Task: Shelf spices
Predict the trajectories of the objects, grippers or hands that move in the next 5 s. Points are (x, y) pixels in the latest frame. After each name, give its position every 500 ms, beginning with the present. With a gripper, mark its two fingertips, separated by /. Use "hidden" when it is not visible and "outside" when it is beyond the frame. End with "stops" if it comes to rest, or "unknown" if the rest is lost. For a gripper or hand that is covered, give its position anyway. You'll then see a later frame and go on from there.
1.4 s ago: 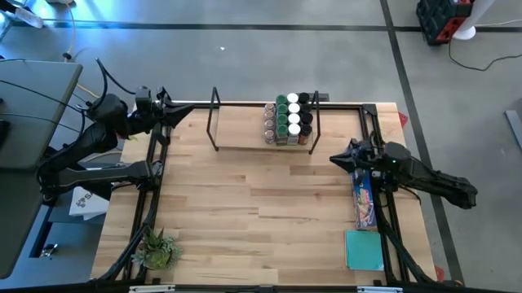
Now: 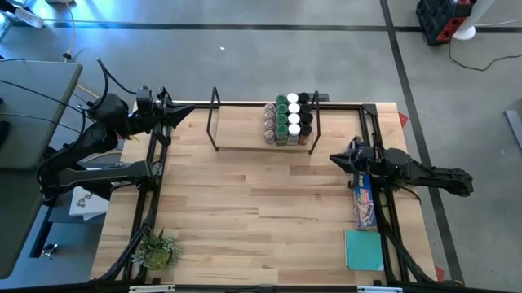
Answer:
robot's left gripper: (195, 105)/(195, 105) (196, 105)/(196, 105) (196, 105)/(196, 105) (188, 138)/(188, 138) (188, 148)/(188, 148) (206, 168)/(206, 168) (203, 183)/(203, 183) stops

